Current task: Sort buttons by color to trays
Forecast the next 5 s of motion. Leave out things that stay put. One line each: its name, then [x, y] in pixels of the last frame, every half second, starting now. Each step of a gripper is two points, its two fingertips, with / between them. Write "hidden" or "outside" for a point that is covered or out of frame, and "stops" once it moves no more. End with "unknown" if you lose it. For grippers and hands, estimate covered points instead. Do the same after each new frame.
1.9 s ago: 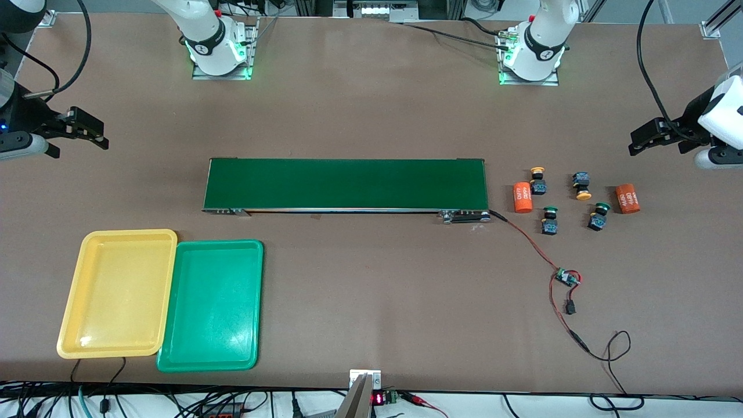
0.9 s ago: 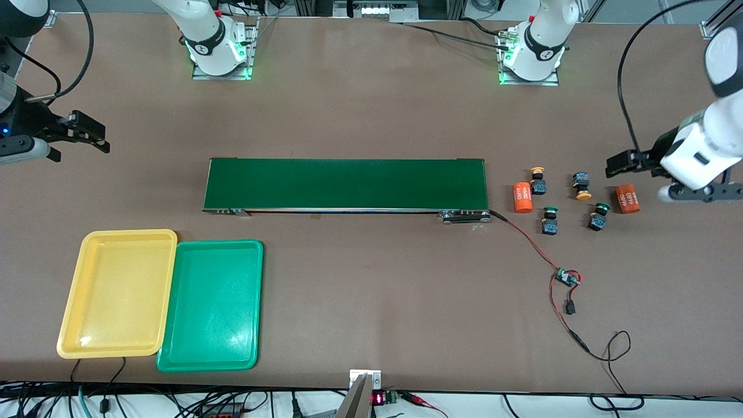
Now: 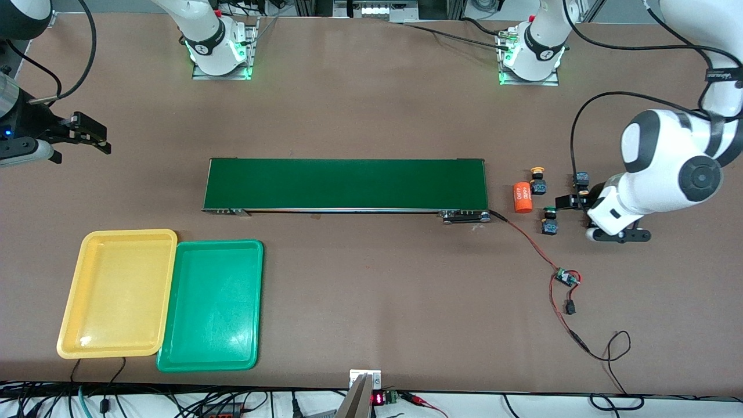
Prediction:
green push button: [549, 221] [549, 221] [549, 221] [549, 221] [549, 221] [553, 223] [550, 221] [511, 204] [472, 187] [462, 183] [459, 183]
robot's left gripper: [559, 206]/[592, 207] [545, 214]/[577, 215] [538, 215]/[567, 223] [541, 221]/[570, 231] [538, 221]/[566, 230] [539, 222]/[562, 229] [554, 228]/[567, 232] [506, 210]/[519, 214] [459, 185]/[473, 187] [461, 186]/[475, 188] [477, 200]/[509, 201]
robot's right gripper: [62, 159]/[107, 151] [66, 157]/[112, 148] [64, 157]/[110, 148] [63, 157]/[109, 148] [63, 157]/[109, 148] [66, 159]/[111, 150] [71, 165]/[115, 156] [76, 164]/[120, 155] [74, 167]/[115, 156] [66, 167]/[107, 155] [61, 165]/[101, 154]

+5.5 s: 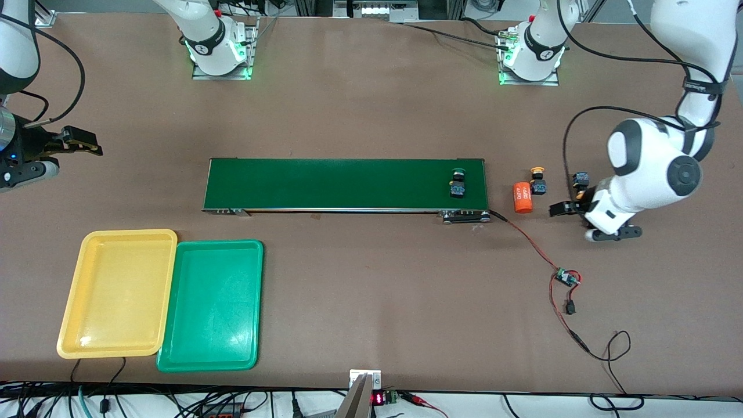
green push button: [457, 182] [450, 182] [443, 182] [436, 182] [429, 182] [422, 182] [415, 182] [408, 182] [402, 182] [395, 182] [388, 182]
green push button: hidden [598, 217] [598, 217] [598, 217] [597, 217] [573, 207] [529, 190] [491, 180] [467, 182] [450, 183] [445, 182]
robot's left gripper: [552, 214]/[581, 211] [575, 213]/[605, 221] [580, 216]/[608, 228] [582, 218]/[608, 230] [584, 218]/[603, 227] [586, 214]/[598, 219] [539, 193]/[553, 196] [479, 186]/[494, 187] [449, 189]/[462, 190] [440, 191]/[463, 192] [484, 201]/[515, 201]
robot's right gripper: [60, 164]/[99, 152] [68, 158]/[103, 147] [78, 153]/[113, 146] [97, 147]/[132, 144] [114, 136]/[147, 133] [145, 140]/[181, 137] [210, 155]/[245, 153] [217, 164]/[252, 162] [213, 165]/[247, 164] [215, 166]/[249, 164] [263, 159]/[296, 158]

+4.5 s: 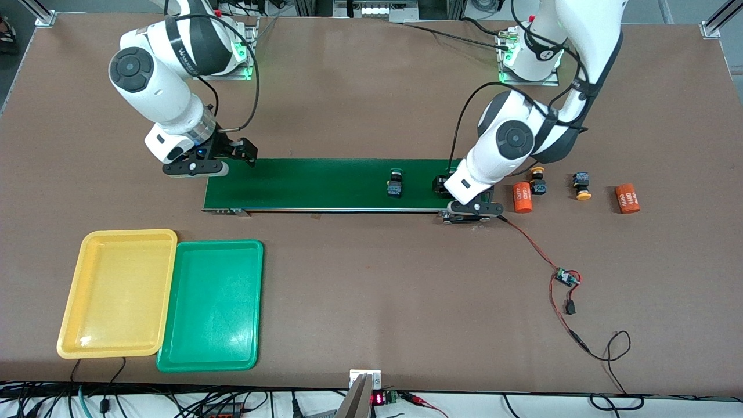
green push button: [395, 182] [388, 182] [380, 182] [374, 182] [367, 182] [360, 182] [353, 182] [347, 181] [332, 186] [269, 218] [212, 250]
green push button: [450, 182] [444, 182] [437, 182] [431, 182] [424, 182] [417, 182] [410, 182] [403, 182] [396, 182] [389, 182] [382, 182]
orange cylinder: [522, 197] [522, 197] [522, 197] [521, 197] [520, 197] [519, 200] [504, 200] [482, 191] [469, 183] [461, 183] [454, 183]
robot's left gripper: [439, 192]/[465, 194] [489, 202]/[519, 201] [508, 199]/[537, 199] [507, 198]/[535, 198] [509, 196]/[526, 196] [511, 198]/[527, 199] [498, 194]/[514, 201] [478, 180]/[488, 195] [471, 177]/[472, 193] [465, 174]/[464, 190] [482, 178]/[487, 209]
robot's right gripper: [217, 166]/[251, 165] [269, 158]/[302, 156] [302, 151]/[334, 151] [315, 152]/[348, 154] [323, 159]/[354, 162] [330, 164]/[361, 169] [331, 170]/[361, 174] [331, 179]/[355, 181] [327, 192]/[339, 193] [260, 226]/[272, 227] [202, 246]/[214, 247]

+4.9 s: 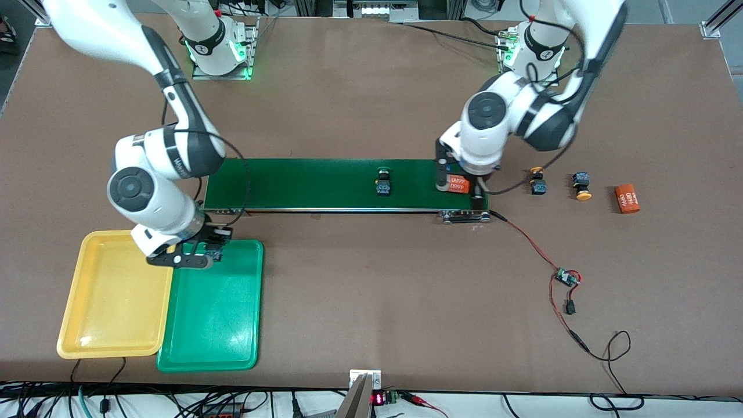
green push button: [214, 246] [204, 264] [200, 276] stops
green push button: [383, 182] [376, 182] [369, 182] [362, 182] [354, 182] [347, 182] [340, 182] [333, 182] [326, 182] [319, 182] [313, 181]
orange cylinder: [455, 183] [448, 183] [440, 183] [433, 183] [426, 182] [419, 182] [412, 182] [405, 182] [397, 182] [390, 182] [383, 182]
yellow push button: [582, 186] [582, 186] [582, 186] [582, 186] [582, 186] [583, 186] [584, 187] [585, 188] [540, 185] [477, 175] hidden
robot's left gripper: [472, 174]/[474, 204] [546, 194]/[562, 224] [599, 196]/[623, 221] [588, 190]/[615, 206] [577, 182]/[605, 189] [568, 181]/[595, 187] [568, 182]/[587, 186] [576, 184]/[589, 187] [539, 192]/[552, 199] [473, 177]/[486, 181] [442, 168]/[455, 171]
robot's right gripper: [209, 242]/[221, 243] [197, 268]/[208, 269] [191, 271]/[211, 273] [176, 267]/[208, 270] [158, 249]/[191, 254] [155, 244]/[189, 249] [173, 221]/[206, 226] [242, 184]/[274, 189] [283, 172]/[315, 175] [292, 173]/[323, 175] [297, 180]/[323, 180]

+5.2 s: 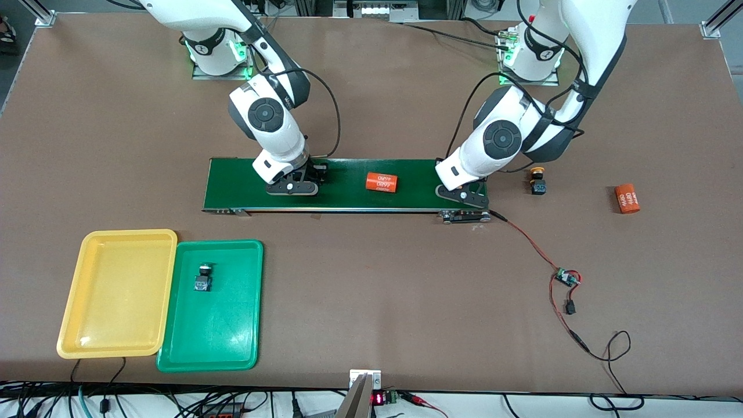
green push button: [311, 181] [279, 192] [226, 234] [226, 265] [234, 275] stops
orange cylinder: [381, 182] [374, 182] [367, 182] [360, 182] [353, 182] [346, 181] [339, 181] [332, 181] [324, 181] [318, 181] [311, 181]
yellow push button: hidden hidden [450, 182] [444, 182] [436, 182] [429, 182] [422, 182] [415, 182] [408, 182] [400, 182] [394, 182]
yellow push button: [537, 181] [537, 181] [537, 181] [537, 181] [537, 181] [537, 181] [533, 181] [521, 181] [509, 181] hidden hidden
robot's left gripper: [445, 175]/[458, 178] [448, 178]/[462, 182] [460, 180]/[492, 186] [523, 193]/[554, 195] [529, 192]/[558, 195] [524, 185]/[552, 188] [527, 180]/[550, 182] [531, 179]/[543, 180] [509, 191]/[522, 194] [471, 181]/[485, 184] [453, 175]/[466, 178]
robot's right gripper: [298, 183]/[319, 183] [278, 196]/[292, 197] [223, 231]/[237, 232] [220, 267]/[233, 268] [227, 272]/[240, 273] [201, 276]/[229, 275] [178, 260]/[212, 257] [173, 220]/[209, 217] [186, 189]/[220, 186] [212, 177]/[244, 178] [253, 176]/[284, 179]

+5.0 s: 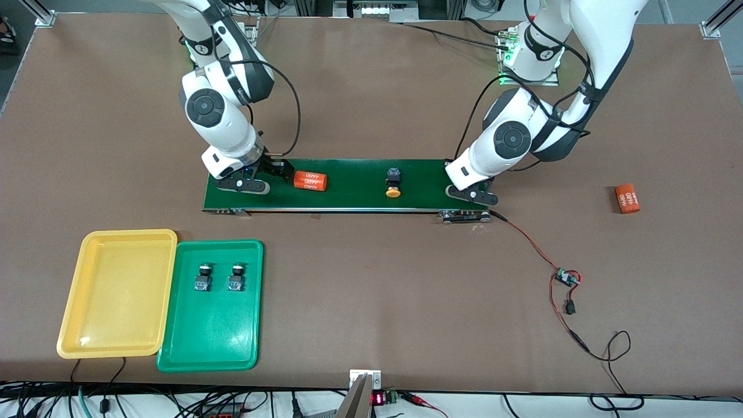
orange cylinder: [310, 181] [303, 181] [295, 181] [288, 181] [282, 182] [275, 182] [268, 182] [261, 181] [253, 180] [246, 180] [240, 180]
yellow push button: [394, 182] [386, 182] [378, 182] [371, 182] [364, 182] [357, 182] [351, 182] [343, 182] [336, 182] [329, 182] [323, 181]
yellow push button: hidden hidden [445, 181] [438, 181] [431, 181] [425, 181] [418, 181] [411, 181] [403, 181] [396, 181] [390, 181]
orange cylinder: [627, 199] [627, 199] [627, 199] [627, 199] [627, 199] [627, 199] [626, 199] [613, 201] [589, 204] [523, 195] [473, 186]
robot's left gripper: [452, 175]/[465, 178] [447, 184]/[476, 191] [529, 202]/[560, 207] [599, 196]/[629, 196] [617, 197]/[647, 195] [615, 198]/[643, 196] [616, 198]/[635, 197] [618, 201]/[633, 200] [587, 201]/[602, 207] [521, 188]/[534, 200] [468, 172]/[473, 188]
robot's right gripper: [255, 176]/[286, 179] [258, 176]/[288, 180] [257, 177]/[288, 180] [256, 179]/[287, 178] [254, 179]/[286, 178] [254, 179]/[286, 178] [252, 179]/[284, 177] [259, 177]/[291, 177] [280, 180]/[312, 179] [292, 180]/[324, 180] [297, 183]/[329, 184]

